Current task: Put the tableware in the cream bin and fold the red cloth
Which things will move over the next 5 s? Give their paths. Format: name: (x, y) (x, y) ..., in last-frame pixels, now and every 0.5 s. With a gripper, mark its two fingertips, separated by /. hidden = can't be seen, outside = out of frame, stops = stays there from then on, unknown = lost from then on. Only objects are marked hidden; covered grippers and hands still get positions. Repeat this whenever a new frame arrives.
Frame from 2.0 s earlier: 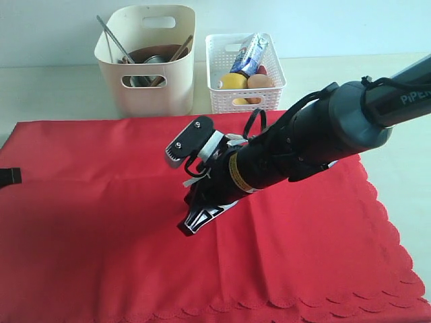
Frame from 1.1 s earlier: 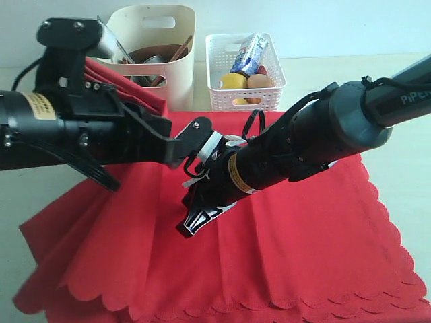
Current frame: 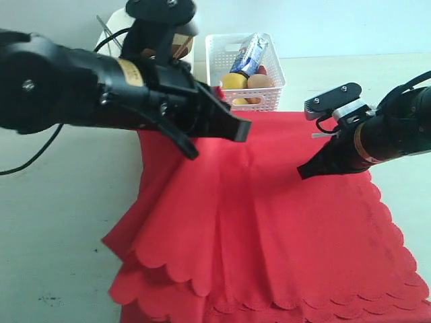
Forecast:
red scalloped cloth: (263, 221) (281, 221) (307, 223) (314, 223) (314, 220) (314, 219) (314, 219) (314, 219) (315, 217) (317, 209) (334, 205)
robot's left gripper: (247, 116)/(248, 116) (314, 137)/(316, 138) (366, 133)/(367, 134) (341, 146)/(389, 181) (340, 125)/(395, 174) (291, 132)/(298, 139) (214, 133)/(214, 133) (155, 143)/(155, 143) (151, 138)/(152, 138) stops
robot's right gripper: (323, 161)/(323, 161) (359, 140)/(359, 139) outside (417, 80)/(418, 80) (416, 80)/(416, 80) (371, 96)/(371, 96) (268, 132)/(279, 128) (237, 166)/(274, 140) (266, 150)/(268, 150) (294, 95)/(295, 95) (346, 109)/(347, 109)

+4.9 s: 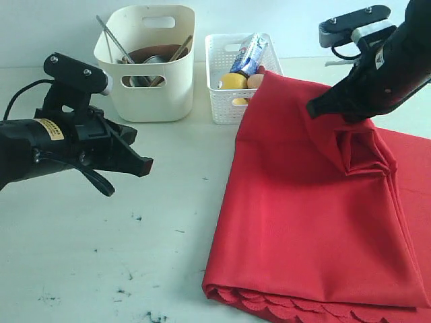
red scalloped cloth: (330, 205) (358, 205) (368, 211) (370, 214) (370, 214) (374, 212) (371, 209) (366, 206) (366, 204) (376, 179) (382, 166)
robot's left gripper: (151, 136)/(152, 137) (151, 140)/(152, 140) (151, 140)/(152, 141) (151, 140)/(152, 141) (151, 140)/(152, 141) (151, 141)/(152, 141) (151, 141)/(151, 142) (150, 142)/(150, 143) (122, 131)/(123, 132) (40, 110)/(41, 110) (29, 107)/(30, 107)
robot's right gripper: (345, 116)/(347, 115) outside outside outside (410, 114)/(410, 114) (421, 145)/(421, 145) (385, 94)/(385, 94) (391, 52)/(391, 52) (414, 69)/(415, 69) (385, 153)/(385, 153) (384, 99)/(385, 99)

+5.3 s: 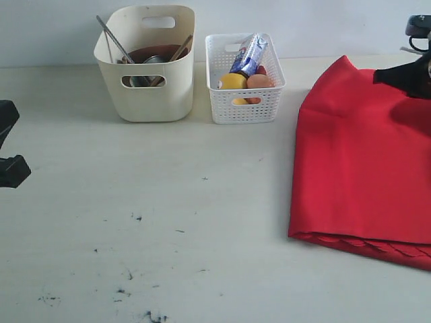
red scalloped cloth: (384, 161) (383, 159) (375, 149) (369, 143) (360, 122) stops
robot's left gripper: (29, 107)/(30, 107) (32, 111)/(33, 111) (32, 111)/(33, 111) (32, 111)/(33, 112) (32, 112)/(33, 112) (32, 112)/(33, 112) (32, 113)/(33, 113) outside outside outside outside
robot's right gripper: (410, 91)/(410, 91) (380, 115)/(380, 115) (332, 90)/(332, 89) (358, 122)/(358, 122) (340, 103)/(340, 103) (359, 101)/(359, 101) (371, 77)/(371, 77) (372, 48)/(372, 48) stops

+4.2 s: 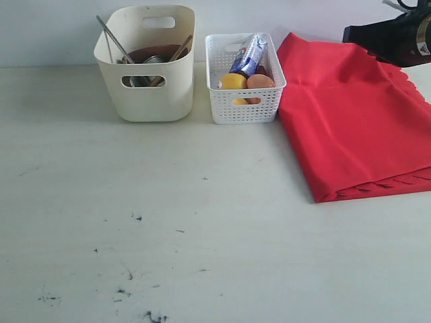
robot's right gripper: (370, 47)/(371, 47) (370, 47)/(371, 47) (370, 47)/(370, 47) (370, 47)/(370, 47) (370, 47)/(370, 47) (370, 47)/(371, 47) (380, 52)/(380, 52) (429, 86)/(430, 87) outside outside outside

